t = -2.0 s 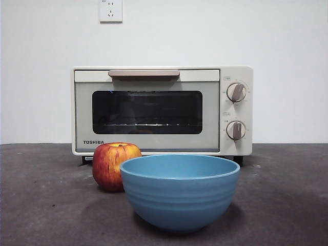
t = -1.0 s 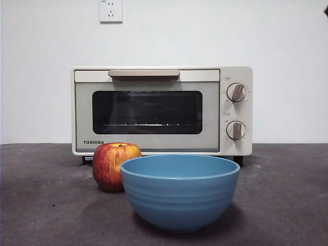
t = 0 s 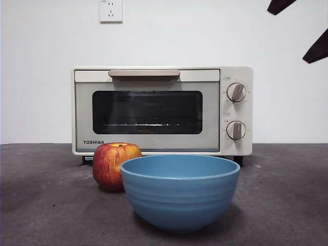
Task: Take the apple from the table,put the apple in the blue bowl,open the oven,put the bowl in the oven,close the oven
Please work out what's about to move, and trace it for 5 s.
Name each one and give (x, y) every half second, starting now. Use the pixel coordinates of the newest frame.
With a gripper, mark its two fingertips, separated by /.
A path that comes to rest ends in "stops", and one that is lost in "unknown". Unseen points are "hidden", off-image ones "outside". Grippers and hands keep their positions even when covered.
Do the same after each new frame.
red-yellow apple: (117, 167) (117, 167) (117, 167) (117, 167) (122, 147) (135, 98) (167, 112) (182, 161) (179, 178) (174, 180) (173, 181)
right gripper: (271, 13)/(306, 61) (209, 19)/(249, 69) (113, 57)/(163, 89) (90, 135)/(142, 143) (93, 150)/(145, 149) (107, 100)/(159, 102) (137, 117)/(196, 111) (147, 173)/(209, 158) (145, 184)/(205, 173) (152, 172)/(211, 156) (249, 101)/(295, 93)

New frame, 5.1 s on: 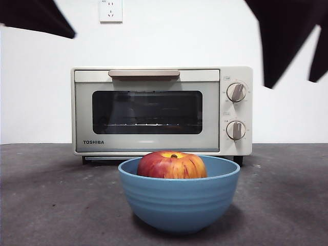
red-yellow apple: (172, 181) (172, 181) (172, 181) (172, 181) (172, 181) (172, 181) (172, 181) (172, 181) (173, 181) (168, 156) (154, 95)
blue bowl: (180, 194) (180, 194) (180, 194) (180, 194) (180, 194) (180, 194) (180, 194) (180, 194) (182, 194) (176, 168) (158, 105)
oven door with glass window: (147, 111) (147, 111) (147, 111) (146, 112) (144, 113) (138, 161) stops
left gripper: (76, 34)/(73, 38) (116, 44)/(114, 47) (132, 61)/(130, 64) (145, 74)/(142, 76) (160, 82)/(157, 85) (151, 92)/(148, 96) (77, 5)/(74, 9) (18, 28)/(14, 33) (7, 34)/(2, 39) (8, 33)/(2, 39) (9, 32)/(3, 38)
right gripper: (269, 87)/(312, 80) (301, 120)/(327, 116) (311, 132)/(327, 129) (314, 110)/(327, 111) (324, 81)/(327, 87) (301, 61)/(327, 75) (228, 113)/(286, 133) (219, 155)/(258, 168) (219, 177)/(239, 180) (214, 157)/(223, 156) (194, 97)/(199, 101)

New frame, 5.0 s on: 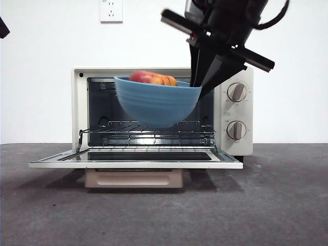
red-yellow apple: (153, 92) (147, 101) (158, 105) (157, 108) (156, 108) (156, 108) (156, 108) (156, 107) (157, 105) hidden hidden
blue bowl: (157, 102) (150, 107) (161, 111) (160, 114) (159, 114) (159, 114) (159, 114) (160, 112) (161, 108) (158, 106) (156, 108)
oven door with glass window: (138, 160) (138, 160) (138, 160) (138, 160) (138, 160) (138, 160) (138, 160) (139, 156) (142, 133) (147, 110) (148, 111)
left gripper: (9, 32)/(3, 38) (9, 32)/(3, 38) (12, 31)/(6, 37) (10, 33)/(4, 39) (11, 36)/(6, 42) (20, 67)/(16, 72) (36, 139)/(33, 143) (53, 168)/(50, 172) (69, 139)/(67, 143) (82, 102)/(80, 105) (80, 87)/(78, 90)
right gripper: (194, 94)/(198, 98) (179, 102)/(182, 107) (187, 105)/(190, 110) (179, 101)/(191, 109) (178, 81)/(195, 89) (186, 31)/(203, 37) outside outside outside outside outside

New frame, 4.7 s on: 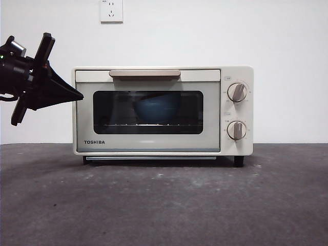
left gripper: (84, 96)/(82, 99) (77, 80)/(75, 83) (55, 46)/(52, 51) (38, 24)/(34, 30) (34, 23)/(31, 28) (34, 22)/(30, 28) outside outside outside outside outside

